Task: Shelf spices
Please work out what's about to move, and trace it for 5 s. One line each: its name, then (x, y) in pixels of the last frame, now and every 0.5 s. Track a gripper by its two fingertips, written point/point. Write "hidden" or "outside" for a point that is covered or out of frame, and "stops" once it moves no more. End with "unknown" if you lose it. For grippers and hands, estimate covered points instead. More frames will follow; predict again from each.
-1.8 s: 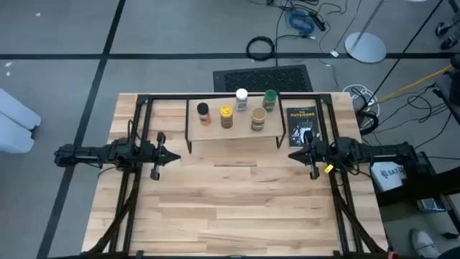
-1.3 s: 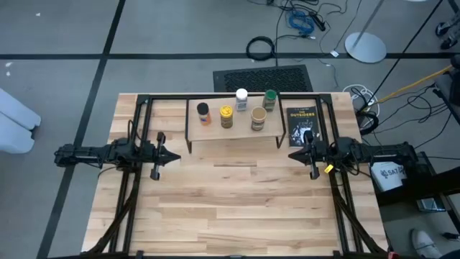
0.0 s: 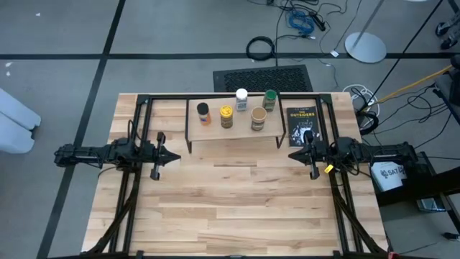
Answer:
robot's left gripper: (181, 158)/(181, 158) (181, 158)/(181, 158) (181, 158)/(181, 158) (181, 158)/(181, 158) (181, 158)/(181, 158) (181, 158)/(181, 158) (181, 158)/(181, 158) (181, 157)/(181, 157) (181, 157)/(181, 157) (181, 157)/(181, 157) (174, 149)/(174, 149)
robot's right gripper: (288, 156)/(288, 156) (288, 156)/(288, 156) (288, 156)/(288, 156) (288, 156)/(288, 156) (288, 156)/(288, 156) (288, 156)/(288, 156) (288, 155)/(288, 155) (295, 147)/(295, 147) (302, 123)/(302, 123) (287, 124)/(287, 124) (277, 129)/(277, 129)

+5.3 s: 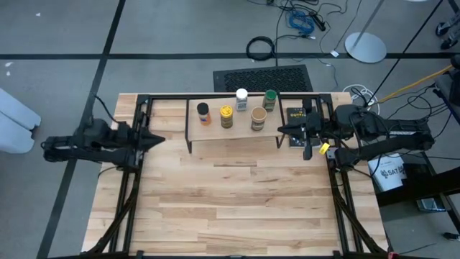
spice jar with tan lid: (258, 119) (258, 119) (258, 119) (258, 119) (258, 119) (258, 119) (258, 119) (258, 119) (258, 120) (257, 121) (259, 129)
robot's left gripper: (168, 139)/(168, 140) (183, 125)/(183, 126) (209, 136)/(209, 136) (206, 117)/(207, 122) (205, 119)/(205, 127) (199, 105)/(203, 118) stops
robot's right gripper: (277, 129)/(277, 129) (277, 129)/(277, 129) (277, 131)/(277, 131) (277, 123)/(277, 123) (273, 115)/(275, 105) (260, 116)/(262, 100) (253, 124)/(254, 107) (255, 121)/(257, 105) (256, 123)/(257, 108) (256, 125)/(256, 113) (257, 133)/(257, 119)

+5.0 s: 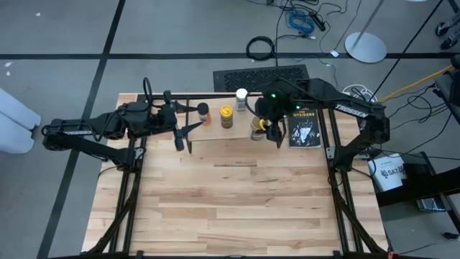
spice jar with tan lid: (259, 129) (283, 150) (286, 168) (283, 178) (277, 175) stops
robot's left gripper: (200, 108)/(203, 121) (199, 111)/(203, 125) (200, 112)/(203, 125) (201, 114)/(204, 128) (212, 122)/(213, 136) (213, 123)/(215, 136) (213, 122)/(215, 135) (211, 111)/(215, 124) (210, 102)/(215, 115) (212, 72)/(217, 85) (216, 60)/(224, 72)
robot's right gripper: (257, 133)/(257, 119) (281, 153)/(280, 139) (289, 170)/(292, 155) (278, 185)/(281, 173) (276, 179)/(280, 167) (276, 178)/(281, 165) (275, 179)/(280, 164) (275, 168)/(280, 153) (274, 161)/(279, 145) (279, 134)/(288, 117) (280, 128)/(290, 110)

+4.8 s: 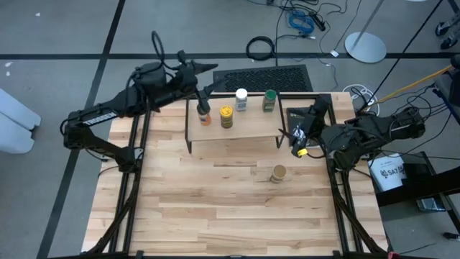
spice bottle with green lid: (270, 101) (270, 101) (270, 101) (270, 101) (270, 101) (270, 101) (267, 107) (261, 123) (256, 139) (245, 161) (232, 178)
robot's left gripper: (219, 65)/(225, 79) (216, 66)/(222, 78) (219, 79)/(223, 92) (219, 91)/(223, 103) (219, 100)/(222, 113) (219, 100)/(222, 113) (219, 100)/(222, 112) (217, 103)/(220, 115) (215, 123)/(215, 135) (206, 146)/(206, 158) (205, 161)/(206, 173)
robot's right gripper: (280, 128)/(289, 111) (280, 119)/(291, 103) (273, 107)/(279, 90) (266, 100)/(269, 86) (265, 104)/(267, 91) (265, 104)/(267, 91) (267, 104)/(268, 96) (266, 106)/(267, 98) (261, 131)/(261, 122) (243, 166)/(242, 155) (230, 183)/(229, 173)

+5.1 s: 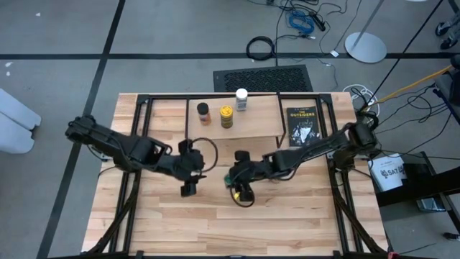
robot's left gripper: (205, 164)/(206, 176) (206, 174)/(207, 186) (215, 180)/(216, 193) (219, 178)/(221, 196) (226, 177)/(229, 195) (230, 177)/(230, 194) (230, 181)/(230, 192) (219, 173)/(220, 183) (204, 167)/(206, 177) stops
robot's right gripper: (228, 185)/(228, 175) (225, 189)/(224, 180) (225, 191)/(224, 178) (237, 187)/(235, 171) (256, 188)/(253, 172) (255, 190)/(253, 174) stops

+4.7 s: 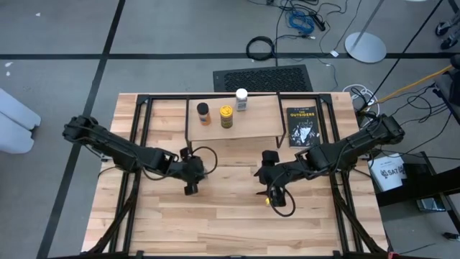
orange spice bottle with black lid: (204, 114) (204, 114) (204, 114) (204, 114) (204, 114) (204, 114) (204, 114) (202, 115) (199, 117) (193, 125) (180, 152)
robot's left gripper: (203, 167)/(204, 177) (203, 167)/(204, 177) (203, 163)/(206, 179) (202, 152)/(205, 170) (190, 110)/(200, 127) (195, 98)/(201, 115) (201, 99)/(206, 115) (207, 103)/(210, 118) (207, 106)/(210, 115) (196, 113)/(197, 123) (184, 150)/(184, 160)

